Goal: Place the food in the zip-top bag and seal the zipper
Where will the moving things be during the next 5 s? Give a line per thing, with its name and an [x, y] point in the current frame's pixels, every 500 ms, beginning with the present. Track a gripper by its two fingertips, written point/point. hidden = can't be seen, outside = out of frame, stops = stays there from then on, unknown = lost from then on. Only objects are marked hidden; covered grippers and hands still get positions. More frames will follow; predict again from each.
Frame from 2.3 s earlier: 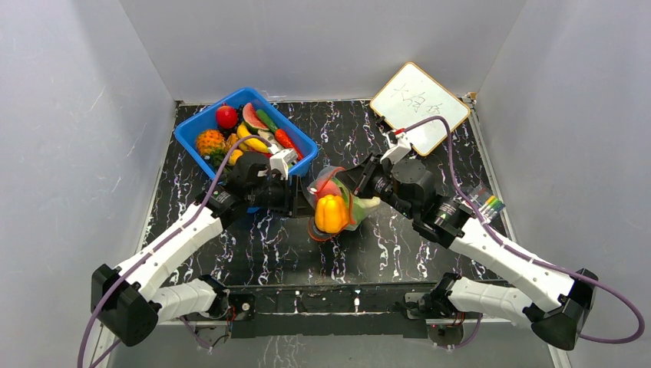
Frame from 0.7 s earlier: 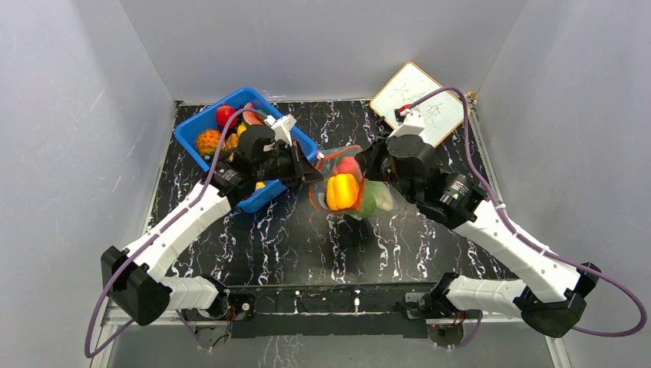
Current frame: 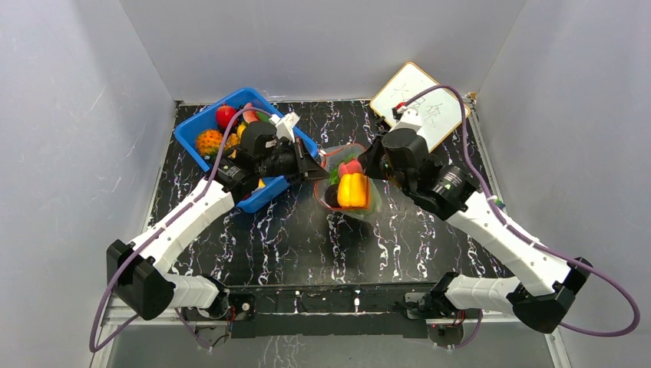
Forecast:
clear zip-top bag with red zipper, filled with toy food: [348, 183] [347, 180] [347, 177] [345, 182] [344, 186] [340, 189] [338, 192] [342, 195] stops
robot's left gripper: [330, 175]/[330, 175] [316, 156]/[316, 156] [328, 164]/[328, 164] [331, 167]/[331, 167] [334, 169]/[334, 169] [347, 170]/[347, 170] [345, 167]/[345, 167] [345, 170]/[345, 170] [346, 171]/[346, 171] stops
robot's right gripper: [361, 158]/[361, 158] [366, 162]/[366, 162] [359, 156]/[359, 156] [362, 158]/[362, 158] [368, 167]/[368, 167] [345, 183]/[345, 183] [366, 180]/[366, 180] [367, 186]/[378, 186] [356, 198]/[371, 199] [358, 198]/[371, 199] [362, 200]/[369, 201]

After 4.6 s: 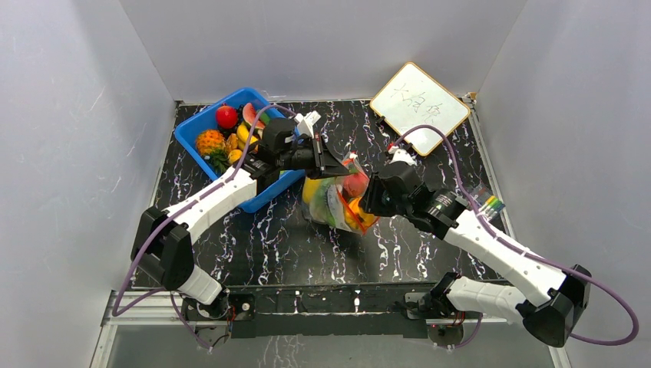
clear zip-top bag with red zipper, filled with toy food: [341, 197] [344, 196] [344, 195] [342, 194] [349, 211] [355, 234] [352, 242] [351, 248] stops
robot's left gripper: [349, 172]/[349, 172] [350, 171]/[350, 171] [347, 169]/[347, 169] [346, 166]/[346, 166] [333, 165]/[342, 163] [330, 188]/[334, 198] [334, 193]/[334, 206] [338, 198]/[336, 211] [344, 202]/[343, 204] [342, 206]/[340, 212] [348, 205]/[346, 210]
robot's right gripper: [362, 203]/[367, 204] [356, 188]/[370, 186] [340, 185]/[352, 181] [333, 187]/[339, 184] [350, 186]/[350, 186] [359, 205]/[359, 205] [360, 215]/[360, 215] [359, 223]/[359, 223] stops

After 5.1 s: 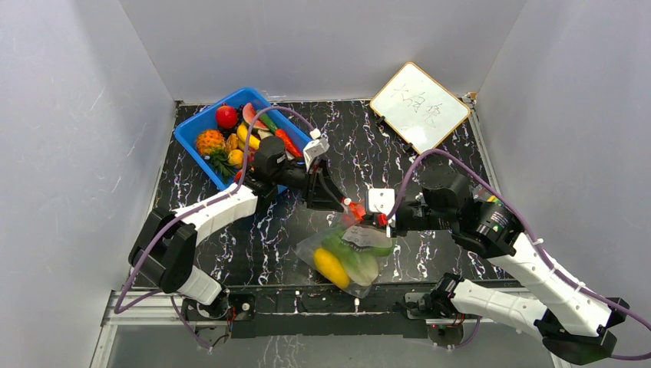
clear zip-top bag with red zipper, filled with toy food: [347, 251] [347, 245] [347, 240] [348, 235] [349, 238] [348, 239] [347, 238] [345, 237] [338, 239] [325, 243] [321, 244]
robot's left gripper: [347, 203]/[345, 210] [346, 208]/[346, 208] [343, 202]/[343, 202] [343, 200]/[343, 200] [341, 204]/[341, 204] [341, 204]/[341, 204] [335, 209]/[335, 209] [342, 203]/[340, 213] [339, 215]/[339, 215] stops
robot's right gripper: [360, 222]/[360, 222] [361, 223]/[361, 223] [362, 220]/[365, 212] [354, 203]/[358, 192] [344, 203]/[346, 194] [340, 202]/[341, 201] [347, 206]/[348, 206] [344, 206]/[344, 206] [346, 210]/[346, 210] [348, 214]/[348, 214] [344, 219]/[347, 210]

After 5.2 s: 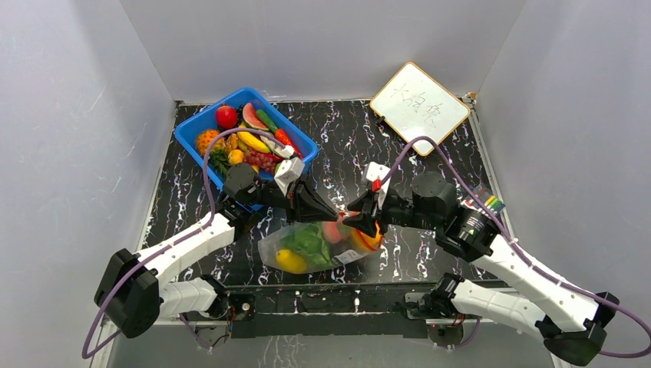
robot's left gripper: [338, 218]/[338, 218] [338, 218]/[338, 218] [335, 210]/[335, 214] [340, 209]/[337, 219] [339, 210]/[338, 215] [339, 204]/[338, 208] [338, 206]/[338, 209] [337, 208]/[337, 208] [337, 209]/[337, 209] [340, 209]/[338, 221] [339, 214]/[339, 214]
robot's right gripper: [343, 220]/[346, 210] [343, 222]/[343, 220] [346, 226]/[346, 224] [335, 220]/[336, 218] [334, 218]/[334, 216] [333, 217]/[333, 216] [333, 215]/[334, 214] [334, 214]/[334, 213] [341, 218]/[341, 217] [337, 219]/[337, 218] [342, 220]/[342, 219]

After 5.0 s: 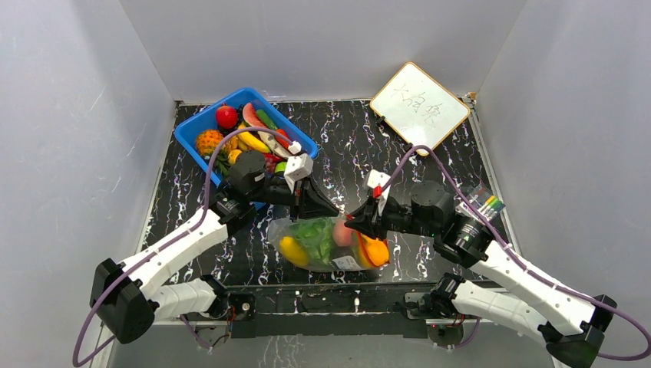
clear zip-top bag with red zipper, filled with toy food: [329, 244] [332, 244] [341, 240] [337, 238] [333, 235] [325, 231] [316, 232] [314, 237] [330, 240] [359, 229] [359, 234]
robot's left gripper: [339, 213]/[339, 213] [341, 211]/[338, 224] [339, 215]/[336, 228] [336, 224]/[336, 224] [335, 215]/[335, 215] [334, 211]/[334, 211] [333, 212]/[333, 212] [325, 221]/[325, 221] [325, 219]/[325, 219] [334, 215]/[334, 215] [334, 222]/[334, 222]
robot's right gripper: [345, 222]/[346, 220] [343, 220]/[343, 219] [334, 214]/[334, 213] [337, 212]/[342, 201] [372, 208]/[382, 202] [373, 218]/[387, 212] [364, 217]/[374, 211] [364, 219]/[373, 212] [370, 221]/[370, 221] [385, 203]/[385, 203] [388, 207]/[389, 207]

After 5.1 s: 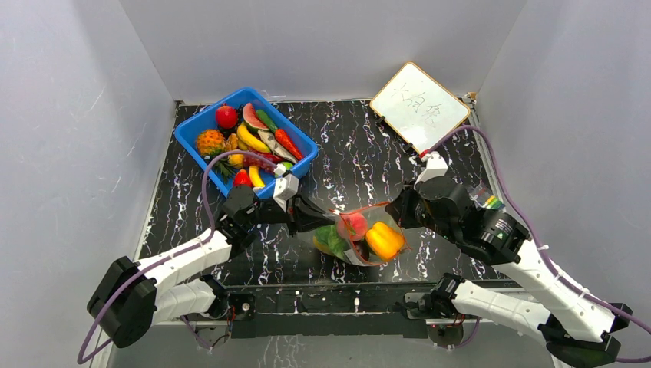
robot's right gripper: [389, 207]/[389, 207] [375, 213]/[383, 208] [341, 218]/[347, 202] [336, 217]/[340, 203] [332, 222]/[336, 207] [333, 221]/[335, 212] [336, 217]/[336, 217] [334, 217]/[334, 217] [334, 216]/[335, 216] stops

